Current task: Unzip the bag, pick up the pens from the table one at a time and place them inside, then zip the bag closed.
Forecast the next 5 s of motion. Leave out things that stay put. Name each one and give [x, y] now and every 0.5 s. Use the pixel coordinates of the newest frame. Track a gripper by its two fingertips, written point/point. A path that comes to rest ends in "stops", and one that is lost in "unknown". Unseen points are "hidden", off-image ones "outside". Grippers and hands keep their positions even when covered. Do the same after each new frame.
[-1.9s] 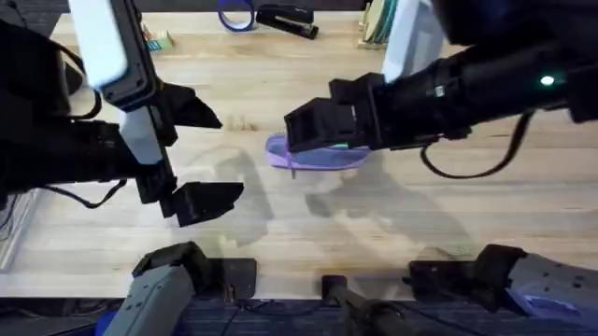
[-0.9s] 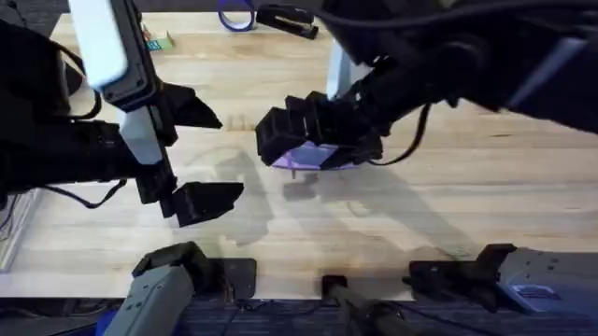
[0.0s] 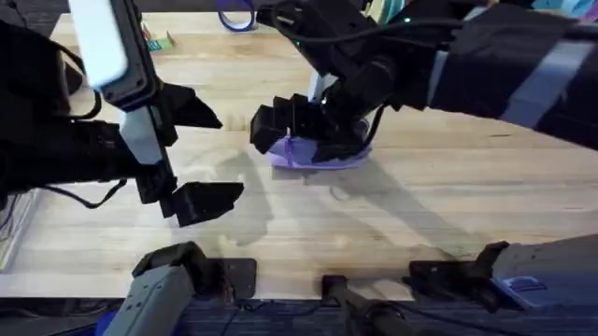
robot's left gripper: [221, 127]/[241, 181] [224, 128]/[243, 182] [225, 128]/[244, 183] [225, 128]/[244, 183] [225, 128]/[244, 183] [225, 128]/[244, 183] [225, 128]/[244, 183] [225, 128]/[244, 183] [225, 128]/[244, 183] [232, 125]/[246, 171] [245, 119]/[252, 161]
robot's right gripper: [266, 149]/[312, 158] [258, 140]/[302, 151] [264, 137]/[295, 147] [271, 139]/[289, 145] [285, 147]/[285, 147] [287, 148]/[287, 148] [282, 136]/[282, 136] [279, 124]/[279, 124] stops

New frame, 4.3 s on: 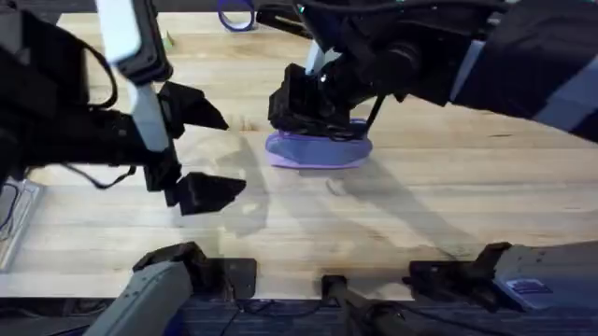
robot's left gripper: [227, 129]/[244, 179] [239, 120]/[249, 163] [249, 119]/[254, 158] [262, 122]/[265, 157] [283, 121]/[283, 157] [284, 134]/[284, 142] stops
robot's right gripper: [279, 124]/[279, 124] [279, 124]/[279, 124] [279, 124]/[279, 124] [279, 125]/[279, 125] [279, 125]/[280, 125] [279, 125]/[280, 125] [284, 125]/[284, 125] [308, 106]/[308, 107] [363, 81]/[363, 81] [403, 49]/[403, 49] [395, 38]/[395, 38]

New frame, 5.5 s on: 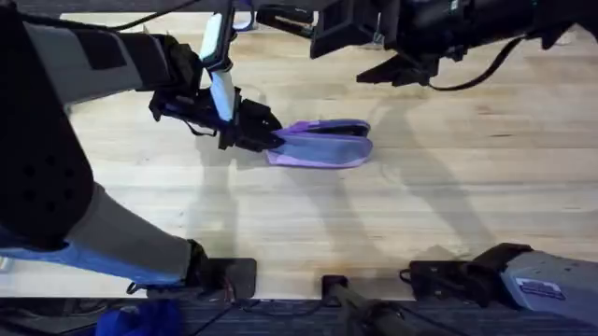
robot's right gripper: [317, 51]/[358, 74] [313, 42]/[354, 72] [290, 58]/[337, 71] [295, 84]/[335, 55] [310, 109]/[306, 39] [318, 142]/[303, 76] [305, 151]/[289, 93] [304, 157]/[289, 107] [300, 156]/[287, 111] [305, 142]/[296, 109] [304, 138]/[297, 113]

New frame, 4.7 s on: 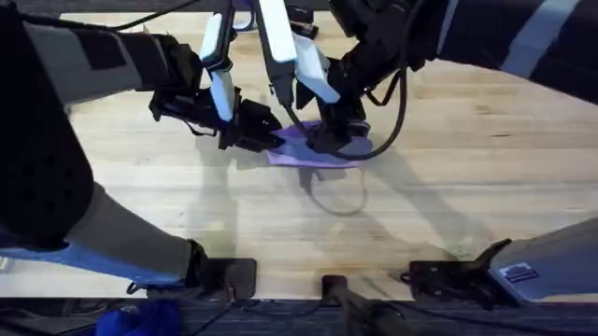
robot's right gripper: [305, 142]/[297, 110] [302, 133]/[299, 123] [301, 128]/[301, 128] [299, 114]/[299, 113] [298, 113]/[298, 113] [304, 111]/[304, 111] [332, 90]/[332, 90] [335, 110]/[333, 65] [334, 115]/[335, 61] [326, 108]/[336, 56] [313, 95]/[353, 80]

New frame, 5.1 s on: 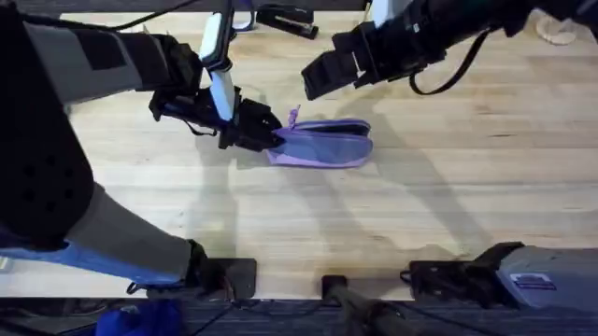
robot's right gripper: [311, 92]/[354, 82] [306, 78]/[352, 85] [294, 60]/[339, 72] [289, 75]/[331, 89] [282, 95]/[322, 106] [273, 107]/[313, 116] [278, 108]/[299, 114] [289, 112]/[289, 112] [289, 112]/[289, 112] [295, 97]/[295, 97] [297, 99]/[297, 99]

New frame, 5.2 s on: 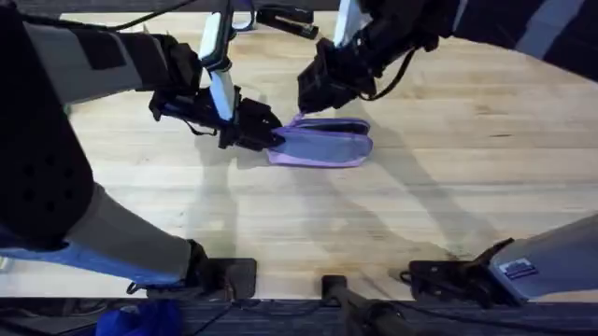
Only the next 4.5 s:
robot's left gripper: [284, 136]/[284, 136] [285, 136]/[285, 136] [285, 136]/[285, 136] [285, 136]/[285, 136] [285, 137]/[285, 137] [285, 137]/[285, 137] [285, 137]/[285, 137] [285, 128]/[285, 159] [279, 111]/[277, 143] [259, 88]/[261, 119]
robot's right gripper: [304, 106]/[304, 106] [334, 113]/[335, 113] [365, 108]/[365, 108] [392, 105]/[392, 105] [404, 112]/[404, 112] [406, 126]/[407, 126] [393, 87]/[434, 97] [390, 88]/[434, 98] [390, 89]/[434, 96] [391, 83]/[436, 88]

